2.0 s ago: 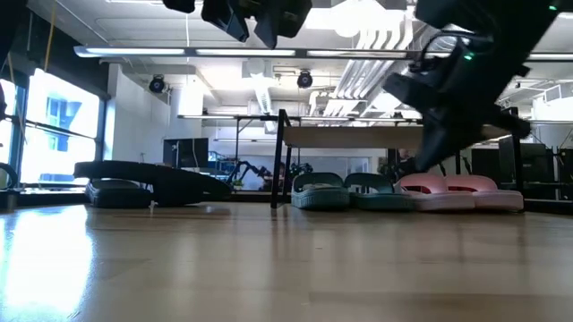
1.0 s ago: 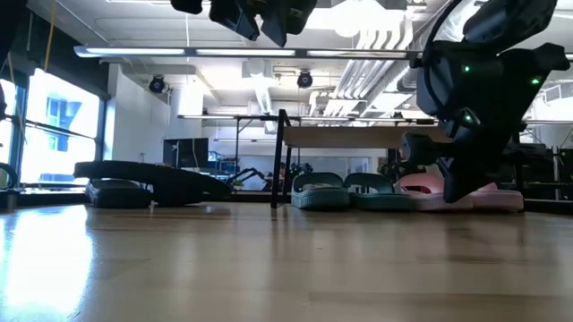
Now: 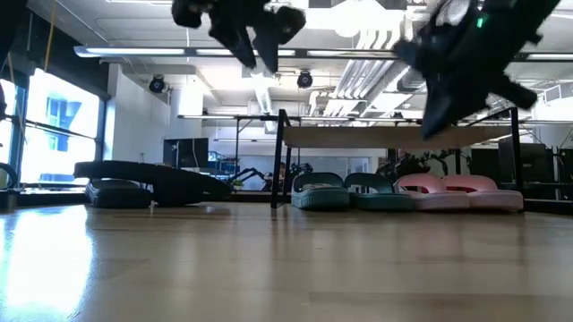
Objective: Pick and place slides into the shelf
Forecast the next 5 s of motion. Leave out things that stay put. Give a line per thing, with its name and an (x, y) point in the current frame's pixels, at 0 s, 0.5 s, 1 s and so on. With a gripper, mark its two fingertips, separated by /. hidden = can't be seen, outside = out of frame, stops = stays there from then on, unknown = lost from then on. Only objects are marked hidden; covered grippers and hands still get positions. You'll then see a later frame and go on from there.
robot's left gripper: (274, 74)/(257, 73) (242, 105)/(236, 106) (245, 131)/(241, 134) (207, 150)/(201, 152) (162, 142)/(157, 143) (167, 114)/(162, 116) (147, 137)/(142, 143) (134, 162)/(127, 169) (156, 151)/(150, 158) (160, 140)/(154, 146) (166, 132)/(161, 138)
robot's right gripper: (421, 139)/(421, 139) (432, 79)/(432, 79) (442, 115)/(442, 115) (451, 126)/(451, 126) (451, 125)/(451, 125) (448, 123)/(448, 123) (443, 118)/(443, 118) stops

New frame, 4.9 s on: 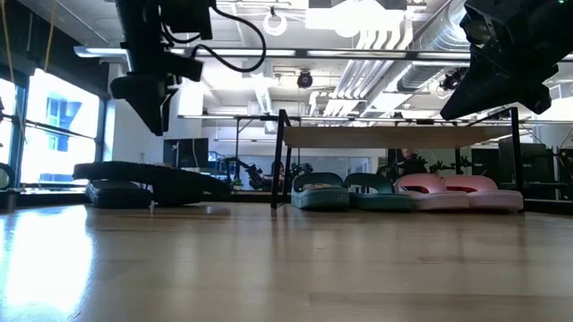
black slide sandal: (154, 181) (154, 181) (154, 181) (157, 180) (159, 177) (161, 171) (178, 133) (195, 96) (256, 28) (278, 4) hidden
robot's left gripper: (167, 131)/(162, 136) (152, 148)/(138, 159) (148, 166)/(132, 182) (154, 164)/(140, 185) (153, 166)/(147, 177) (153, 161)/(150, 167) (166, 127)/(164, 131) (185, 90)/(184, 91) (249, 25)/(249, 23) outside outside
robot's right gripper: (442, 117)/(442, 117) (442, 117)/(442, 117) (442, 117)/(442, 117) (441, 116)/(441, 116) (441, 116)/(441, 116) (441, 116)/(441, 116) (441, 115)/(441, 116) (437, 111)/(437, 111) (428, 96)/(428, 97) (375, 30)/(375, 30) outside

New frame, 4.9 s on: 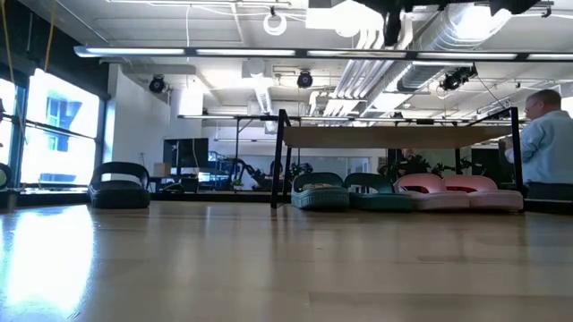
robot's right gripper: outside outside outside/(336, 10) outside outside outside/(322, 6) outside outside outside outside outside

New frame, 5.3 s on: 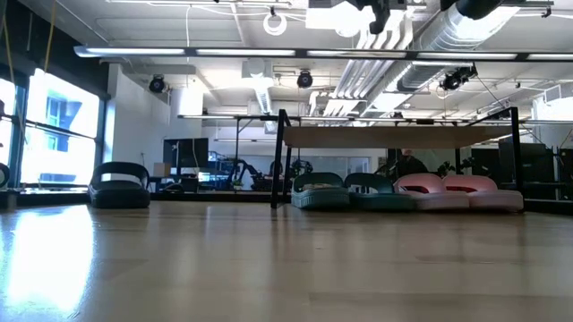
black slide sandal: hidden hidden hidden (394, 7) (400, 50) (401, 81) (396, 93) (391, 106) (393, 110) stops
robot's left gripper: outside outside outside outside (313, 1)/outside (312, 3)/outside stops
robot's right gripper: outside outside outside (404, 12)/(406, 16) (416, 56)/(419, 60) (398, 68)/(401, 72) (390, 97)/(392, 101) (392, 103)/(394, 107) (398, 110)/(400, 116) (398, 107)/(402, 118) (400, 103)/(407, 121)

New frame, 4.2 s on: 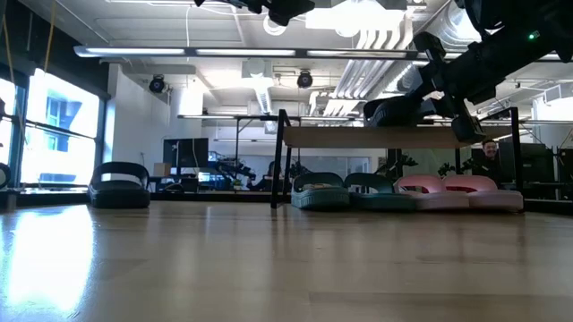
robot's left gripper: (313, 5)/outside (312, 6)/outside (311, 7)/outside (311, 7)/outside (306, 17)/(285, 0) (300, 24)/(276, 8) (299, 36)/(280, 25) (293, 50)/(276, 43) (235, 97)/(216, 87) (173, 143)/(167, 147) (152, 136)/(148, 149)
robot's right gripper: (398, 110)/(400, 116) (398, 103)/(404, 120) (408, 105)/(415, 123) (416, 93)/(422, 113) (416, 83)/(424, 104) (411, 78)/(411, 79) (407, 104)/(407, 104) (401, 107)/(401, 107) (381, 35)/(381, 35) (375, 27)/(375, 27) (374, 36)/(374, 36)

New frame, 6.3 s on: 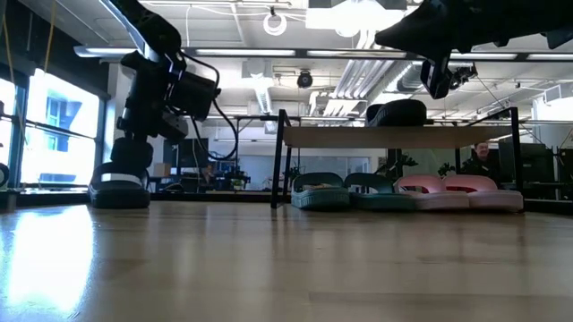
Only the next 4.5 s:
black slide sandal: (119, 187) (129, 171) (139, 155) (149, 140) (214, 57) (283, 34) (325, 75) (334, 90) (336, 91) (338, 106)
robot's left gripper: (132, 151)/(128, 171) (119, 164)/(118, 172) (122, 168)/(122, 169) (153, 135)/(153, 136) (214, 51)/(214, 51) (277, 30)/(277, 30) (319, 70)/(319, 70) (322, 81)/(322, 81) (322, 84)/(322, 84) (327, 101)/(327, 101)
robot's right gripper: (375, 39)/(375, 40) (378, 45)/(378, 45) (379, 51)/(379, 51) (378, 55)/(378, 55) (376, 17)/(376, 17) outside (429, 18)/(429, 18) (429, 20)/(429, 20) (428, 24)/(428, 24) (428, 24)/(428, 24)

